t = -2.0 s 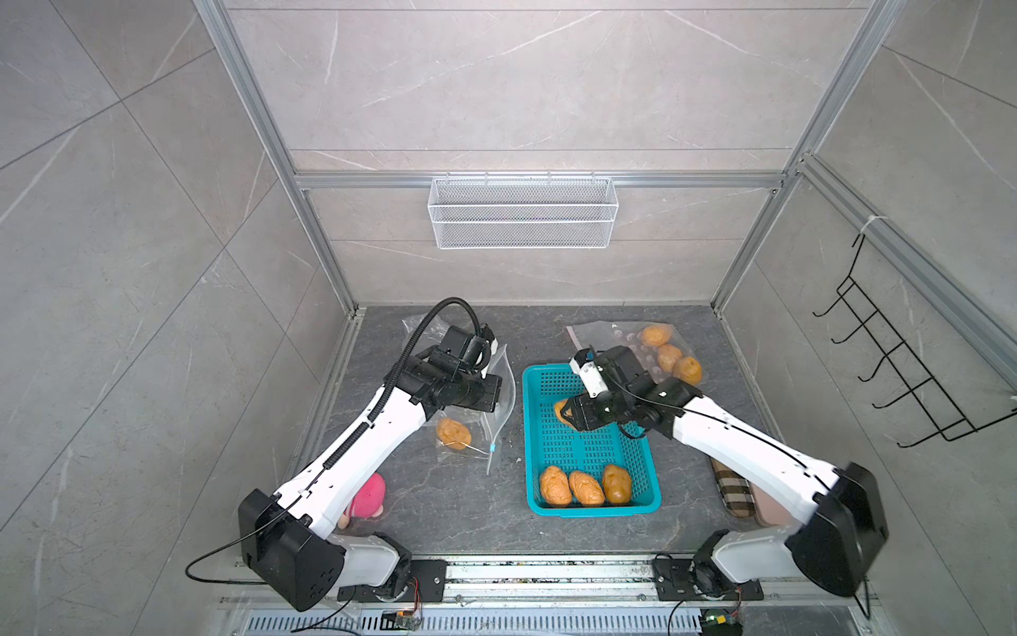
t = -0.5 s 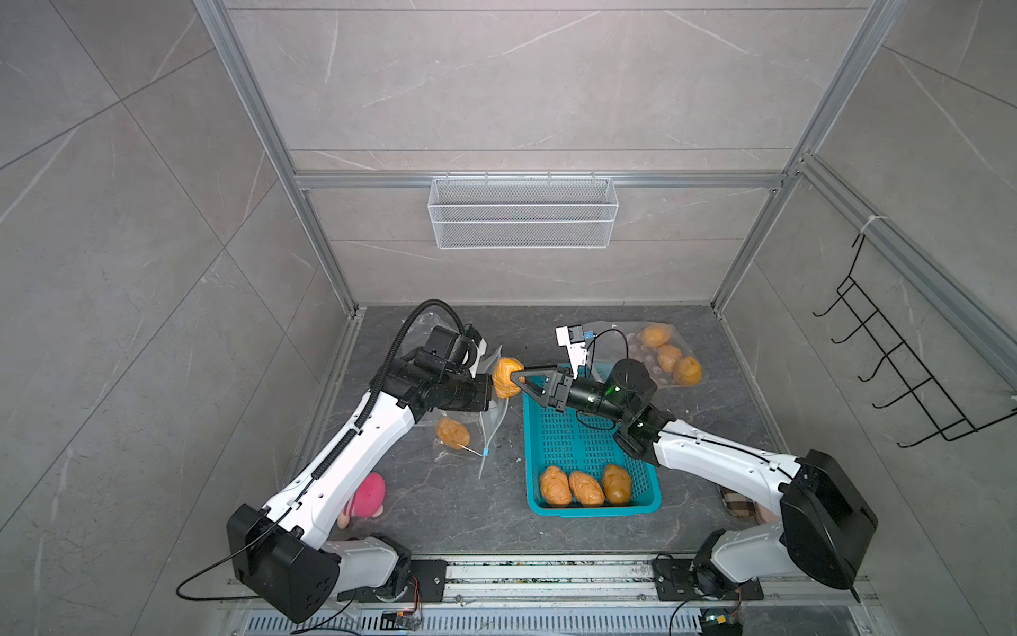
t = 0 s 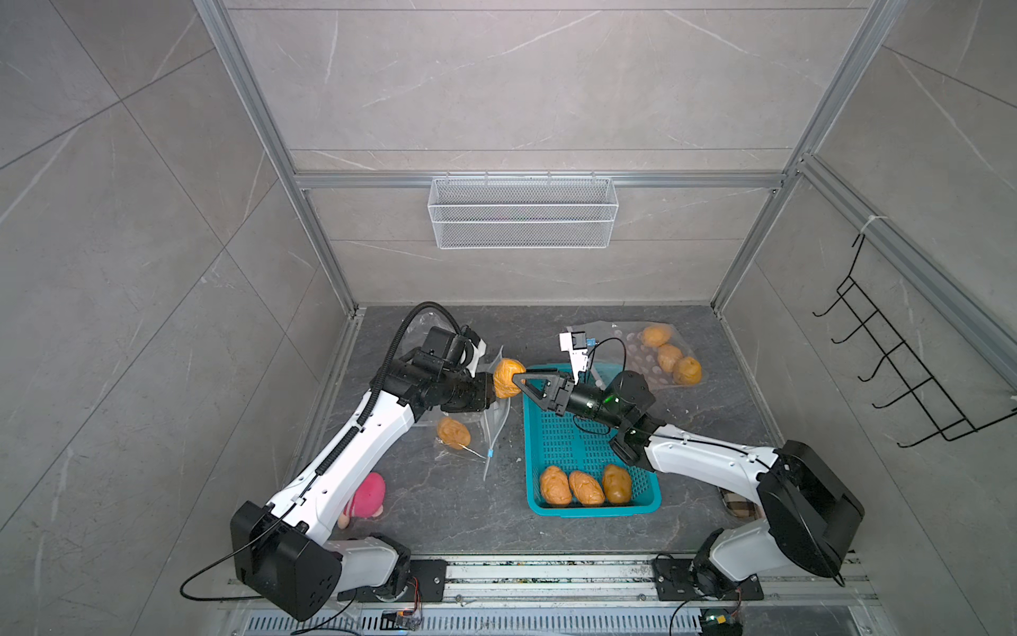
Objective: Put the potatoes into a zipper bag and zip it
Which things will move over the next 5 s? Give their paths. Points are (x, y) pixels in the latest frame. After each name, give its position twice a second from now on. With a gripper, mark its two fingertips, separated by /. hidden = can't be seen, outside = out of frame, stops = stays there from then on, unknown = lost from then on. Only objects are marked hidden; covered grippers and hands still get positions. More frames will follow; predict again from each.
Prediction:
orange-brown potato: (508, 378) (508, 388) (515, 403) (519, 405) (521, 404) (519, 406) (513, 410) (501, 419) (494, 425) stops
robot's right gripper: (513, 378)/(515, 375) (513, 389)/(517, 385) (515, 406)/(526, 400) (518, 405)/(532, 397) (521, 409)/(536, 395) (545, 391)/(563, 380) (567, 416)/(593, 407) (567, 404)/(594, 393) (573, 401)/(596, 388) (578, 397)/(599, 385) (583, 399)/(597, 392)

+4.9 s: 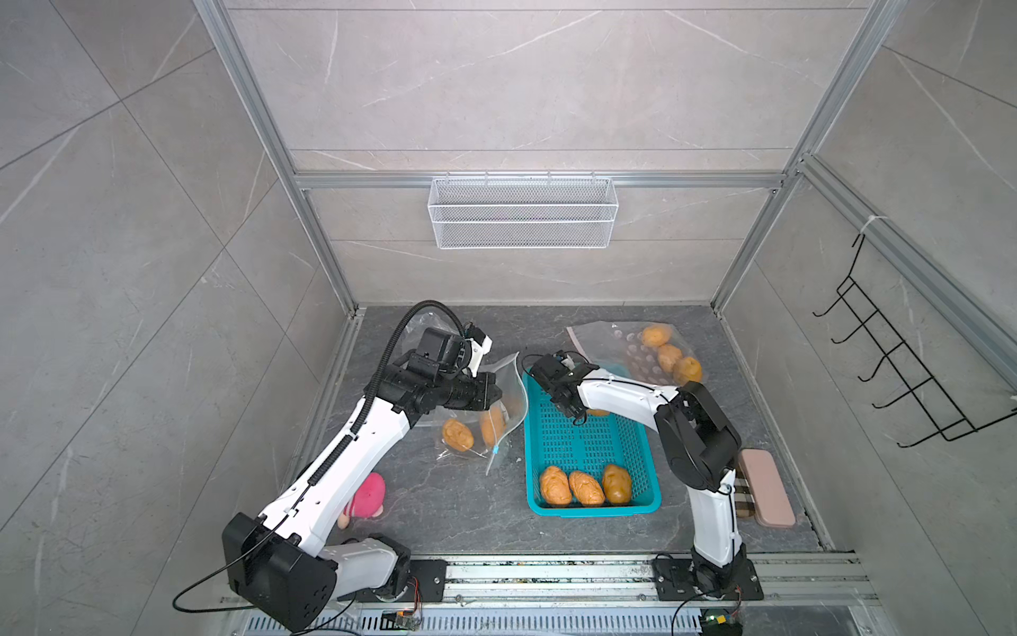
oval brown potato: (458, 436) (458, 436) (458, 436) (458, 436) (458, 436) (456, 436) (454, 436) (458, 443) (466, 455) stops
orange-brown potato: (493, 426) (493, 426) (491, 428) (491, 428) (490, 429) (484, 432) (477, 432) (475, 436) (475, 457) (475, 459) (481, 453)
yellow potato: (596, 405) (580, 401) (539, 382) (524, 379) (516, 405) (501, 418) (492, 417) (486, 424) (484, 438) (489, 436) (488, 445)
clear zipper bag with white label: (478, 415) (478, 415) (478, 415) (479, 415) (480, 415) (479, 416) (474, 414) (469, 423) (469, 444) (469, 445) (476, 437)
robot's left gripper: (500, 395)/(501, 395) (500, 395)/(501, 395) (500, 395)/(501, 395) (500, 395)/(501, 395) (500, 396)/(501, 396) (500, 396)/(501, 396) (499, 395)/(499, 395) (483, 410)/(484, 410) (476, 422)/(476, 422) (477, 424)/(478, 424) (438, 407)/(472, 418)
robot's right gripper: (582, 397)/(596, 390) (572, 391)/(587, 387) (540, 367)/(550, 364) (530, 356)/(536, 354) (521, 376)/(529, 374) (519, 381)/(528, 378) (528, 379)/(543, 365) (521, 388)/(528, 359) (512, 413)/(506, 387) (504, 411)/(503, 409) (519, 365)/(519, 364)

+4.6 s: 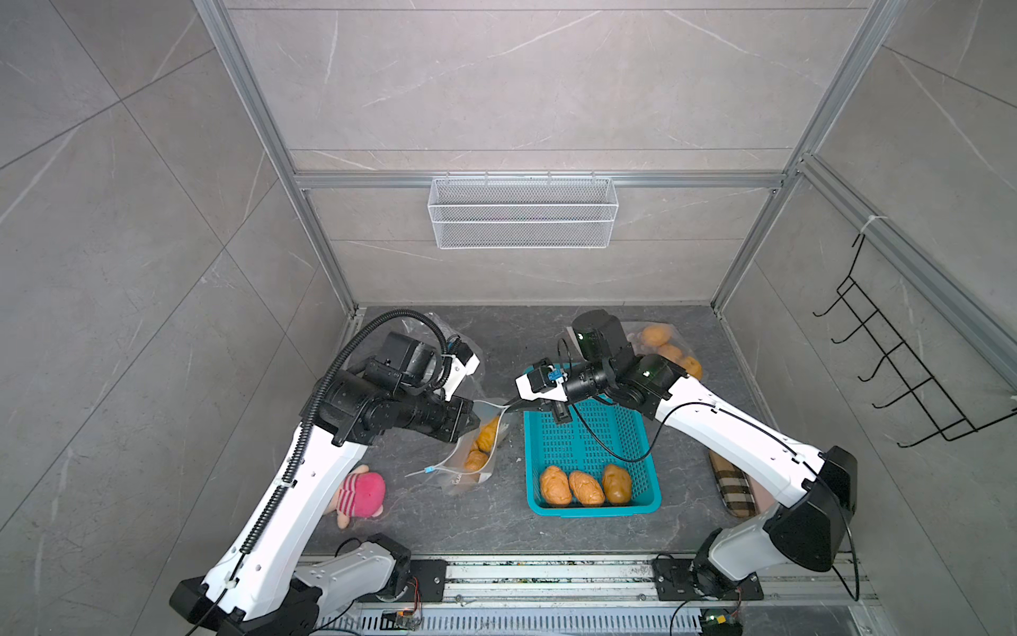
oval brown potato: (469, 456) (472, 457) (475, 458) (458, 460) (437, 462) (456, 469) (464, 466) (460, 467) (459, 467) (452, 464) (442, 462)
orange-brown potato: (475, 460) (483, 452) (491, 444) (475, 446) (454, 451) (473, 462) (483, 455) (482, 451) (483, 450) (473, 449) (459, 449)
yellow potato: (489, 436) (487, 447) (485, 459) (478, 466) (470, 471) (476, 501) (488, 499) (490, 496) (489, 496) (485, 487) (479, 479)
clear zipper bag with white label: (469, 445) (478, 435) (488, 425) (482, 425) (474, 429) (500, 456) (508, 456) (506, 455) (505, 455) (495, 449) (480, 443)
robot's left gripper: (477, 424)/(478, 424) (427, 410)/(463, 423) (435, 428)/(467, 448) (456, 436)/(457, 436) (435, 404)/(435, 405) (467, 408)/(467, 409) (470, 401)/(470, 401) (466, 403)/(466, 404) (465, 405)/(466, 405) (461, 401)/(462, 401) (435, 396)/(435, 396)
robot's right gripper: (504, 411)/(503, 409) (525, 357)/(525, 356) (527, 354)/(527, 353) (530, 351)/(531, 350) (532, 359)/(532, 329) (523, 374)/(518, 338) (487, 405)/(488, 374) (475, 405)/(478, 380) (472, 399)/(473, 388) (471, 397)/(472, 393) (460, 398)/(460, 394)

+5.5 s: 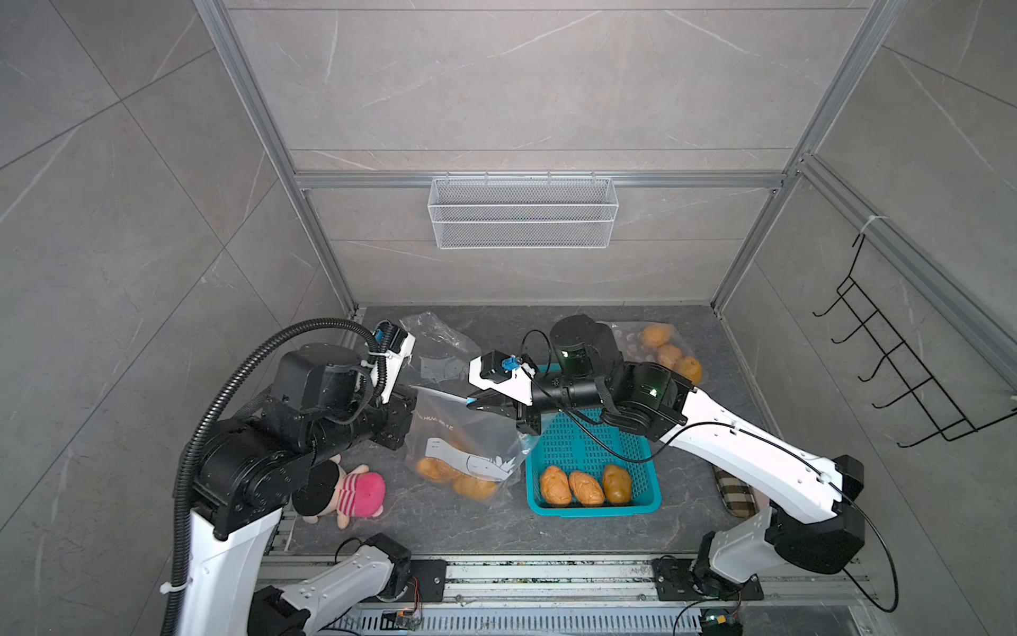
oval brown potato: (435, 469) (427, 468) (424, 469) (421, 471) (422, 471) (425, 469) (423, 453) (534, 353) (618, 320) hidden hidden
orange-brown potato: (454, 450) (450, 452) (449, 454) (448, 457) (445, 459) (445, 456) (432, 431) (540, 337) (625, 315) hidden hidden
yellow potato: (475, 485) (467, 483) (463, 484) (459, 485) (461, 484) (465, 477) (463, 436) (569, 347) (651, 328) hidden hidden
clear zipper bag with white label: (470, 445) (462, 444) (459, 444) (456, 444) (456, 444) (453, 436) (420, 391) (529, 301) (613, 287) (623, 324) (617, 337)
robot's left gripper: (412, 392)/(413, 393) (401, 393)/(402, 394) (399, 394)/(400, 395) (401, 396)/(401, 396) (401, 396)/(402, 396) (397, 395)/(406, 398) (342, 397)/(389, 404) (355, 409)/(399, 417) (393, 418)/(431, 427) (407, 418)/(443, 426) (414, 421)/(449, 429)
robot's right gripper: (470, 405)/(470, 400) (498, 419)/(498, 415) (518, 427)/(518, 422) (523, 430)/(523, 426) (529, 430)/(529, 425) (524, 426)/(524, 422) (462, 338)/(464, 335) (570, 218)/(573, 216) (669, 256)/(673, 255) (612, 339)/(615, 337) (596, 345)/(610, 337)

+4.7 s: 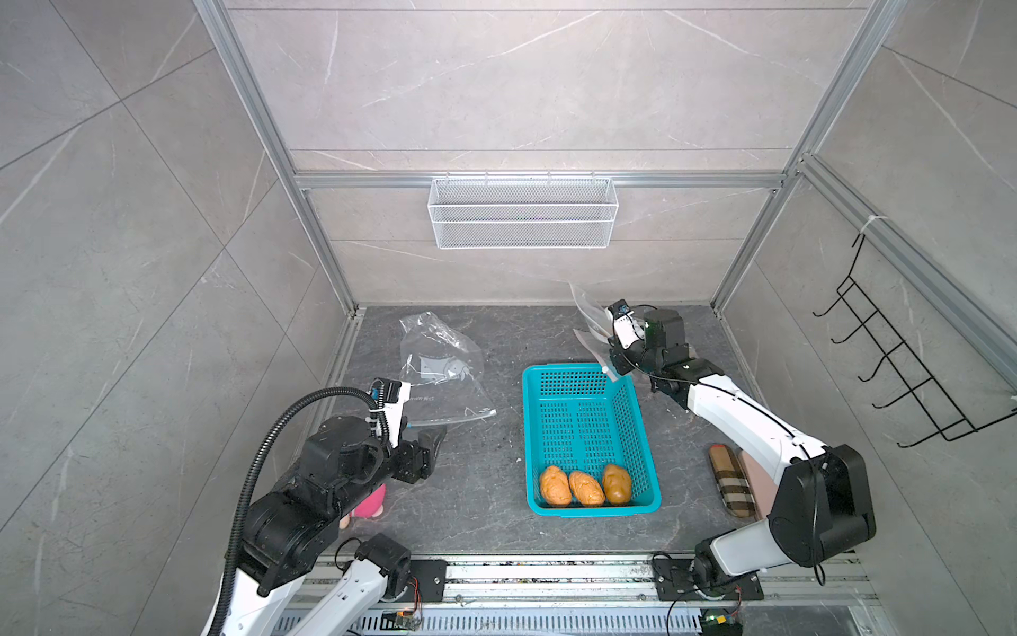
clear zipper bag with white label: (621, 332) (614, 340) (608, 347) stops
robot's left gripper: (410, 420)/(445, 428) (415, 422)/(450, 428) (427, 407)/(460, 414) (421, 421)/(440, 445) (418, 436)/(429, 461) (422, 416)/(432, 436) (433, 410)/(437, 418) (440, 414)/(440, 414) (438, 389)/(448, 405) (443, 399)/(452, 412) (445, 405)/(449, 410)
robot's right gripper: (610, 340)/(613, 338) (590, 343)/(607, 333) (580, 357)/(594, 346) (580, 396)/(593, 388) stops

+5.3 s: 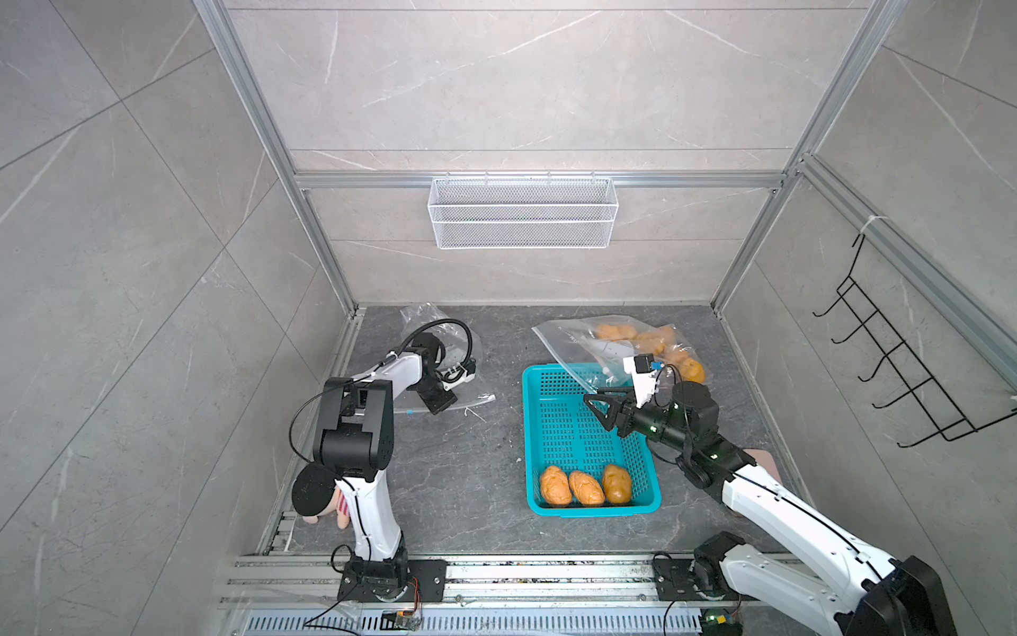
robot's left gripper: (446, 405)/(447, 405) (443, 400)/(445, 402) (436, 397)/(448, 412) (438, 400)/(443, 407) (443, 402)/(443, 402) (444, 392)/(449, 398) (444, 383)/(457, 398) (445, 389)/(456, 402) (453, 392)/(453, 393) (452, 391)/(453, 392) (451, 376)/(451, 376)

